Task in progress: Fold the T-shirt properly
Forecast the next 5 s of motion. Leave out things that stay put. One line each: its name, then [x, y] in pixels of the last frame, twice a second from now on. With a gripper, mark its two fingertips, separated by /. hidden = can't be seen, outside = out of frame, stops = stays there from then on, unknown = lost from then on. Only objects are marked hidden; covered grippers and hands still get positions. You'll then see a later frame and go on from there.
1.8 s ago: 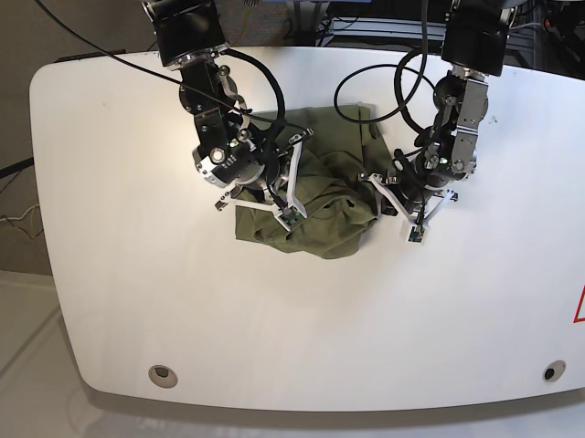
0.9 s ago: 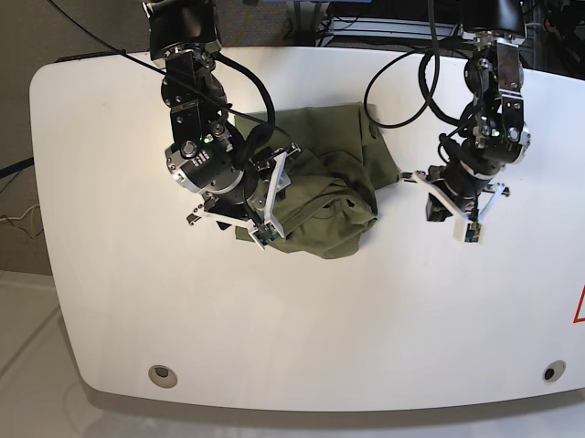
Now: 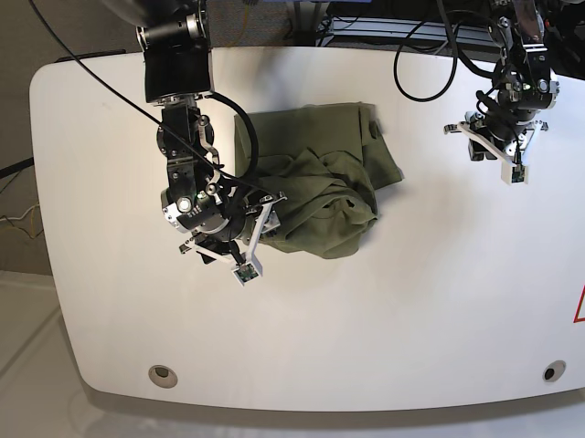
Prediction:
olive green T-shirt: [311, 178] [311, 178] [311, 178] [311, 178] [311, 178] [311, 178] [311, 178] [311, 178] [310, 176] [304, 169] [299, 164]
robot's left gripper: [486, 162]/[475, 162] [494, 158]/[483, 159] [494, 161]/[482, 161] [495, 166]/[483, 167] [495, 172]/[484, 172] [495, 172]/[484, 172] [495, 174]/[484, 175] [487, 179]/[475, 179] [479, 178]/[468, 178] [479, 173]/[467, 173] [479, 171]/[468, 172]
robot's right gripper: [271, 233]/[241, 247] [270, 227]/[241, 242] [272, 225]/[246, 239] [269, 226]/[267, 227] [268, 224]/[267, 225] [264, 216]/[263, 216] [261, 189]/[260, 189] [270, 151]/[270, 151] [268, 130]/[267, 130] [255, 123]/[254, 124] [241, 117]/[240, 117]

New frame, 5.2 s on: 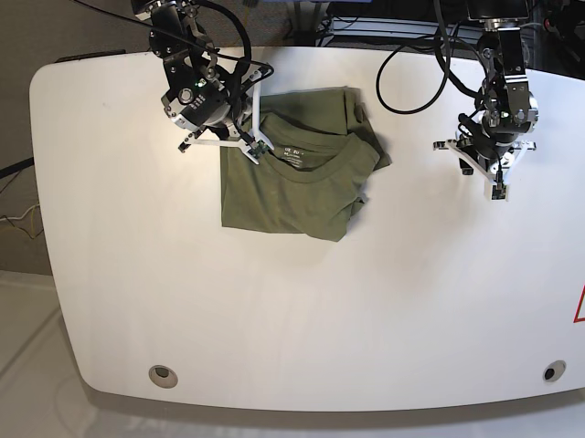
robot's left gripper: [479, 173]/[468, 173] [474, 194]/[461, 193] [450, 190]/[424, 184] [413, 178]/[397, 172] [410, 171]/[395, 166] [414, 162]/[389, 152] [399, 161]/[374, 151] [400, 168]/[375, 158] [383, 170]/[360, 159] [368, 172]/[345, 160] [367, 170]/[349, 161]
robot's right gripper: [241, 118]/[241, 119] [256, 127]/[245, 137] [258, 132]/[241, 146] stops

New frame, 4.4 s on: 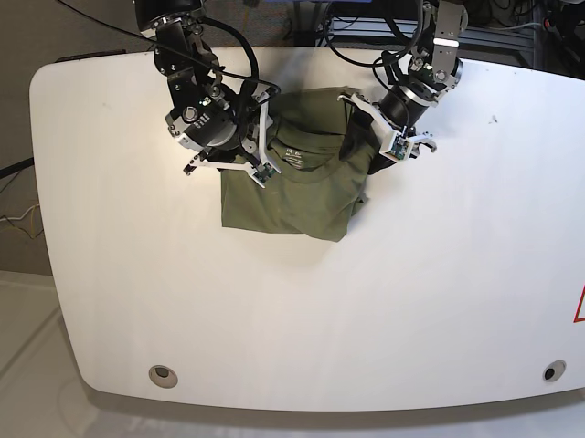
olive green T-shirt: [297, 162] [297, 162] [296, 162] [296, 162] [296, 160] [295, 158] [297, 154] [302, 149] [303, 147] stops
robot's left gripper: [370, 172]/[347, 161] [369, 171]/[346, 160] [359, 166]/[358, 165] [359, 170]/[357, 170] [352, 164]/[350, 163] [332, 142]/[331, 141] [331, 129]/[329, 128] [354, 120]/[353, 119] [365, 120]/[364, 119] [361, 113]/[360, 112] [369, 122]/[354, 115]

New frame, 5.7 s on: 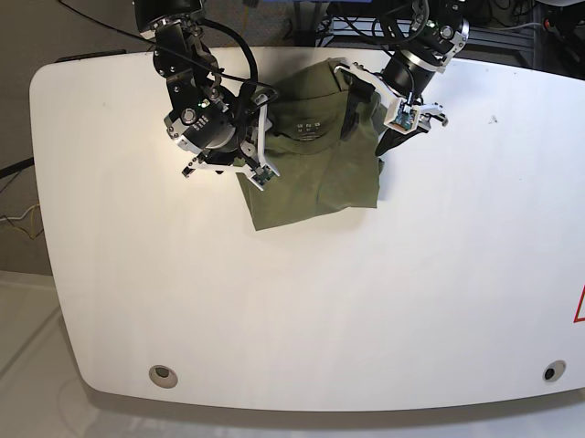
olive green T-shirt: [304, 144] [304, 144] [304, 144] [304, 144] [306, 147] [310, 155] [315, 168] [312, 182] [308, 175] [299, 159] [287, 153]
robot's left gripper: [377, 153]/[348, 140] [340, 141]/[340, 141] [314, 125]/[314, 125] [298, 108]/[297, 108] [305, 105]/[305, 105] [324, 122]/[324, 122] [351, 153]/[350, 153] [353, 184]/[353, 184] [355, 208]/[355, 208] [351, 226]/[351, 226] [336, 220]/[336, 220]
robot's right gripper: [256, 137]/[239, 151] [255, 165]/[255, 166] [268, 189]/[268, 189] [300, 209]/[300, 209] [312, 203]/[312, 203] [293, 202]/[293, 202] [266, 201]/[266, 201] [260, 193]/[260, 193] [253, 173]/[253, 173] [253, 152]/[253, 152] [241, 163]/[241, 163]

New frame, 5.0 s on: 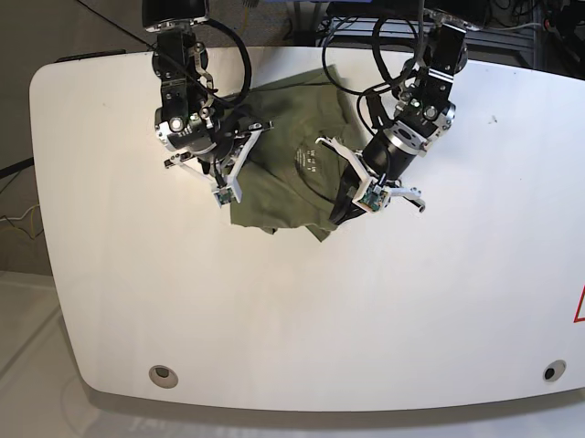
olive green T-shirt: [287, 153] [283, 152] [283, 152] [284, 154] [287, 166] [291, 182] [288, 179] [282, 169] [277, 163] stops
robot's left gripper: [336, 220]/[336, 220] [320, 185]/[320, 185] [268, 150]/[268, 149] [265, 130]/[265, 130] [285, 137]/[285, 137] [323, 160]/[323, 160] [342, 185]/[342, 185] [346, 197]/[346, 197] [340, 198]/[340, 198] [321, 192]/[321, 192] [273, 144]/[273, 144]
robot's right gripper: [241, 163]/[241, 163] [232, 208]/[232, 208] [252, 216]/[252, 216] [265, 218]/[265, 218] [254, 216]/[254, 216] [234, 208]/[234, 208] [231, 190]/[231, 190] [227, 173]/[227, 173] [224, 179]/[224, 179] [224, 205]/[224, 205] [246, 212]/[246, 212]

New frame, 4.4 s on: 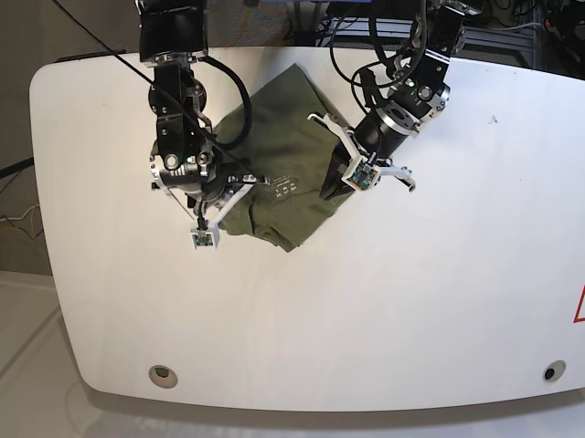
olive green T-shirt: [275, 160] [277, 163] [278, 166] [280, 171] [279, 182] [278, 188] [276, 186] [275, 185] [271, 177] [282, 177] [282, 177]
robot's left gripper: [326, 198]/[326, 198] [277, 151]/[277, 151] [275, 130]/[275, 130] [282, 131]/[281, 131] [304, 146]/[303, 145] [318, 157]/[318, 157] [336, 166]/[336, 166] [347, 171]/[347, 171] [344, 169]/[344, 169] [351, 168]/[351, 168] [379, 170]/[379, 170]
robot's right gripper: [224, 197]/[224, 197] [242, 213]/[242, 213] [242, 212]/[242, 212] [236, 217]/[236, 217] [227, 212]/[227, 212] [225, 204]/[225, 204] [213, 182]/[213, 182] [213, 184]/[213, 184] [212, 182]/[212, 182] [226, 188]/[226, 188] [232, 176]/[232, 176]

